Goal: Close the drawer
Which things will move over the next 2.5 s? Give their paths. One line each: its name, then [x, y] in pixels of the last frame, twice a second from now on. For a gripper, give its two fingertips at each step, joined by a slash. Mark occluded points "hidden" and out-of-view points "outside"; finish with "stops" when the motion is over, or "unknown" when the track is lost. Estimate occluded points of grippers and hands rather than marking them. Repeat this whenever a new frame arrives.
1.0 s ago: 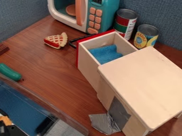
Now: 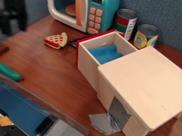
wooden drawer with red front: [104, 56] [104, 56] [104, 56] [106, 58] [116, 69] [125, 80]
black robot gripper: [7, 34]/[23, 30] [38, 44]/[53, 40] [54, 41]/[69, 37] [60, 47]/[74, 43] [66, 62]/[81, 58] [72, 78]/[87, 74]

